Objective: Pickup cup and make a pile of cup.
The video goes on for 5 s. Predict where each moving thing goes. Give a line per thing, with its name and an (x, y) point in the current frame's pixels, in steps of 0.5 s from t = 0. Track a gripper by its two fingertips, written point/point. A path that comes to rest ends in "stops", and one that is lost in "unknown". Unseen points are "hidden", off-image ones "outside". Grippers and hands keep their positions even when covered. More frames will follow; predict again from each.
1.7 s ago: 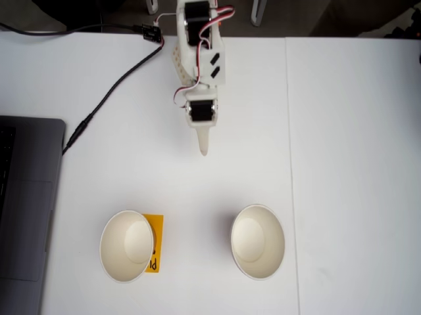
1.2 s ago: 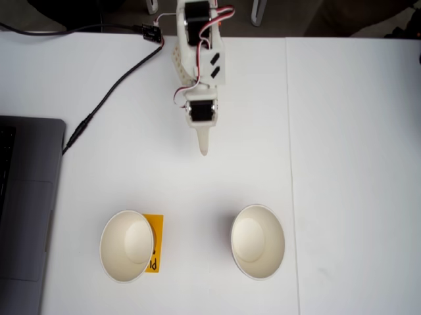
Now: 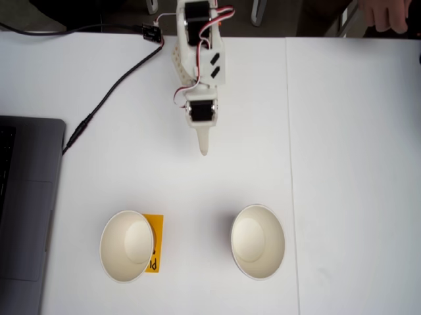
white robot gripper: (204, 155)/(204, 150) (204, 155)/(204, 150) (204, 154)/(204, 150) (200, 165)/(200, 161) (191, 194)/(192, 189) (169, 210)/(171, 204) (140, 224)/(143, 217) (135, 245)/(142, 228) (125, 253)/(137, 224) (110, 252)/(130, 212) (107, 251)/(129, 206)

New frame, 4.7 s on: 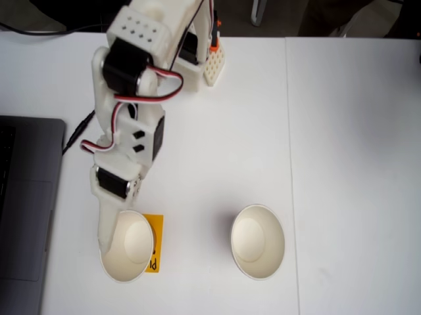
white robot gripper: (105, 252)/(127, 207) (108, 250)/(130, 205) (109, 249)/(130, 205) (110, 258)/(130, 212) (114, 249)/(134, 204) (119, 243)/(137, 198) (120, 247)/(137, 201) (121, 252)/(138, 205) (125, 258)/(142, 210) (128, 257)/(143, 208) (130, 253)/(145, 205)

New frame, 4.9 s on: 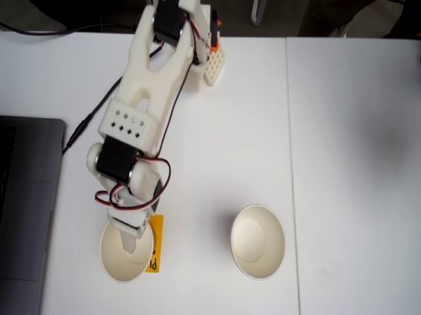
brown paper cup with yellow note: (127, 246) (127, 246) (127, 246) (127, 246) (127, 246) (127, 245) (129, 241) (129, 238) (117, 240) (105, 236) (139, 228)
white robot gripper: (130, 253)/(145, 205) (131, 256)/(145, 207) (126, 257)/(141, 209) (124, 256)/(139, 209) (125, 256)/(139, 209) (129, 245)/(139, 209) (135, 222)/(139, 209) (137, 215)/(139, 209) (124, 220)/(127, 214) (113, 218)/(116, 212) (145, 207)/(147, 201)

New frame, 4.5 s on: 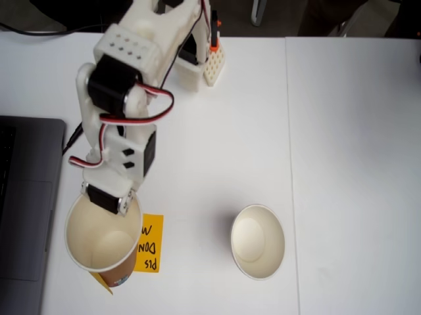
brown paper cup with yellow note: (105, 236) (139, 228) (174, 219) (208, 210) (240, 204) (255, 210) (264, 208) (268, 200) (272, 192) (272, 192) (282, 186)
white robot gripper: (113, 218)/(116, 212) (145, 207)/(147, 201) (177, 196)/(178, 190) (209, 184)/(209, 179) (237, 177)/(236, 171) (249, 190)/(247, 183) (255, 190)/(253, 183) (258, 182)/(256, 176) (261, 175)/(259, 169) (260, 175)/(258, 169) (269, 169)/(266, 163)

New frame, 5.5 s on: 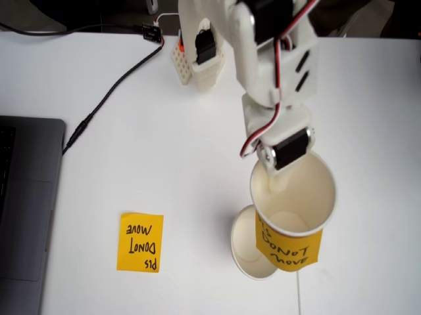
brown paper cup with yellow note: (292, 209) (276, 220) (268, 211) (266, 212) (268, 214) (271, 215) (274, 216) (272, 225) stops
white robot gripper: (277, 191)/(274, 185) (264, 201)/(262, 195) (257, 190)/(255, 185) (255, 190)/(253, 185) (257, 192)/(255, 187) (260, 194)/(258, 188) (263, 195)/(261, 190) (261, 203)/(259, 198) (257, 201)/(255, 196) (259, 208)/(254, 193) (267, 229)/(253, 193)

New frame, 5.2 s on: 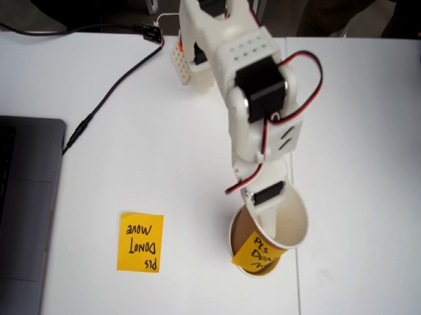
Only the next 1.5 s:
brown paper cup with yellow note: (268, 226) (268, 226) (268, 226) (259, 229)
plain paper cup: (255, 240) (255, 240) (255, 240) (246, 241)
white robot gripper: (270, 239)/(253, 193) (269, 236)/(252, 190) (267, 233)/(251, 188) (257, 203)/(251, 188)

